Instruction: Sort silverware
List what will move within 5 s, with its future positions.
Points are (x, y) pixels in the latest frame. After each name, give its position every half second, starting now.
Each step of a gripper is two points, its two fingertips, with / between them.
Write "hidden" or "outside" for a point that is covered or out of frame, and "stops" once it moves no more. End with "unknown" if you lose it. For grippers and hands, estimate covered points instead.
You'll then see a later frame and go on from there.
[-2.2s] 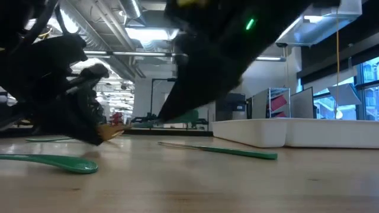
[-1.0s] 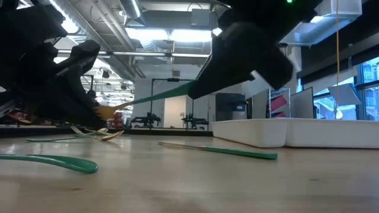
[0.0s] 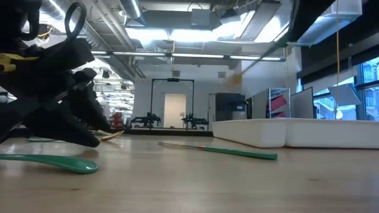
gold fork with green handle: (259, 60) (284, 95) hidden hidden hidden hidden hidden hidden hidden hidden hidden
gold knife with green handle: (221, 150) (221, 150) (221, 150) (221, 150) (221, 150) (221, 150) (221, 150) (221, 150) (219, 150) (206, 151) (198, 152)
left gripper: (97, 144)/(108, 128) (95, 145)/(106, 129) (96, 145)/(106, 129) (96, 145)/(106, 129) (97, 144)/(106, 130) (97, 144)/(105, 130) (98, 143)/(106, 131) (102, 140)/(109, 129) (104, 138)/(110, 127) (107, 132)/(114, 121) (106, 128)/(115, 116)
right gripper: (291, 41)/(288, 37) (303, 89)/(298, 85) (302, 115)/(296, 112) (302, 116)/(296, 114) (289, 102)/(286, 99) (269, 97)/(266, 94) (213, 78)/(210, 74) (198, 141)/(197, 137) (191, 149)/(189, 146) (183, 142)/(180, 139) (200, 132)/(197, 128)

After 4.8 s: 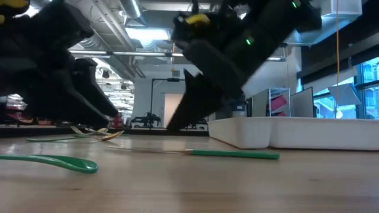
gold knife with green handle: (198, 152) (198, 152) (198, 152) (198, 152) (198, 152) (198, 152) (200, 153) (208, 156) (205, 158) (201, 159) (201, 158)
left gripper: (107, 127)/(116, 114) (105, 130)/(113, 120) (103, 133)/(111, 123) (103, 132)/(111, 123) (104, 131)/(112, 123) (106, 129)/(113, 121) (108, 124)/(115, 118) (110, 113)/(120, 108) (113, 137)/(130, 127) (119, 157)/(139, 145) (130, 156)/(143, 149)
right gripper: (171, 130)/(168, 127) (244, 135)/(240, 128) (287, 138)/(283, 130) (282, 128)/(279, 121) (260, 119)/(257, 115) (221, 139)/(218, 135) (192, 155)/(190, 151) (207, 157)/(204, 153) (202, 156)/(199, 151) (195, 155)/(192, 150) (198, 155)/(194, 149)

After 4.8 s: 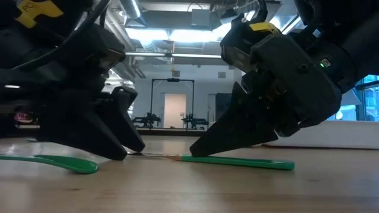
gold knife with green handle: (201, 159) (202, 157) (200, 156) (195, 158) (193, 159) (195, 158) (199, 158) (201, 157) (200, 158) (198, 159) (203, 161)
utensil with rounded green handle: (50, 161) (50, 161) (49, 161) (46, 163) (34, 170) (23, 176) stops
left gripper: (123, 157)/(142, 149) (140, 154)/(144, 149) (139, 152)/(144, 148) (132, 145)/(136, 141) (127, 149)/(139, 139) (127, 155)/(145, 142) (134, 154)/(142, 147) (136, 153)/(140, 149) (134, 153)/(138, 149) (131, 152)/(136, 148) (131, 130)/(144, 126)
right gripper: (195, 155)/(192, 150) (202, 154)/(198, 148) (215, 141)/(212, 136) (226, 153)/(222, 148) (230, 158)/(226, 153) (233, 152)/(229, 147) (242, 137)/(237, 132) (239, 138)/(231, 126) (239, 149)/(230, 137) (246, 160)/(240, 154) (252, 165)/(247, 160)

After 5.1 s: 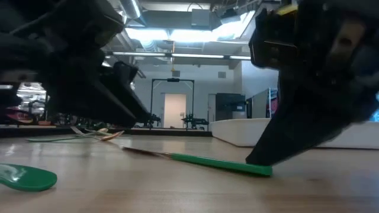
left gripper: (131, 125)/(147, 120) (146, 155)/(160, 146) (139, 150)/(159, 130) (142, 146)/(160, 125) (129, 150)/(150, 130) (121, 153)/(144, 133) (134, 152)/(155, 132) (146, 151)/(162, 136) (153, 151)/(164, 140) (158, 150)/(168, 140) (161, 145)/(167, 136)
right gripper: (253, 165)/(248, 160) (254, 166)/(249, 160) (254, 166)/(249, 160) (254, 166)/(249, 160) (253, 166)/(248, 160) (253, 166)/(248, 160) (253, 166)/(248, 160) (253, 166)/(247, 161) (253, 168)/(247, 161) (223, 139)/(215, 129) (192, 143)/(188, 135)

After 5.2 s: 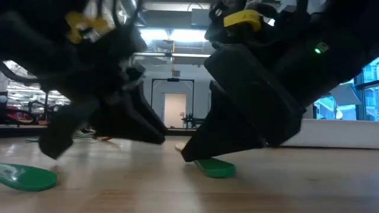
gold knife with green handle: (205, 162) (288, 164) (305, 164) (291, 163) (282, 163) (276, 162) (274, 161) (269, 160) (268, 159) (246, 157) (230, 157)
left gripper: (162, 141)/(166, 133) (159, 122)/(161, 113) (157, 119)/(159, 111) (161, 116)/(163, 108) (182, 133)/(188, 126) (196, 151)/(205, 142) (192, 156)/(201, 149) (190, 154)/(195, 150) (191, 155)/(195, 150) (178, 149)/(182, 145) (161, 122)/(165, 118)
right gripper: (186, 159)/(184, 153) (268, 127)/(264, 120) (271, 155)/(266, 149) (265, 163)/(261, 157) (260, 162)/(256, 157) (255, 162)/(252, 157) (252, 161)/(248, 157) (248, 160)/(243, 155) (213, 158)/(206, 143) (215, 158)/(211, 145) (252, 135)/(244, 125)

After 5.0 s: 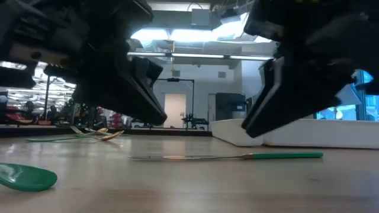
gold knife with green handle: (230, 157) (242, 157) (247, 158) (246, 159) (250, 161) (258, 163) (252, 158) (269, 160) (275, 160) (274, 161) (266, 161)
left gripper: (161, 122)/(165, 118) (164, 109)/(169, 103) (166, 108)/(178, 104) (165, 133)/(184, 118) (165, 154)/(185, 128) (166, 153)/(184, 129) (172, 153)/(181, 135) (172, 154)/(181, 138) (172, 154)/(180, 139) (176, 156)/(186, 141) (178, 156)/(189, 144)
right gripper: (252, 135)/(244, 125) (246, 151)/(241, 145) (241, 159)/(236, 153) (239, 160)/(234, 154) (238, 160)/(233, 153) (235, 157)/(231, 151) (247, 99)/(244, 93) (333, 167)/(317, 157) (333, 168)/(319, 158) (330, 168)/(319, 158) (324, 167)/(312, 158)

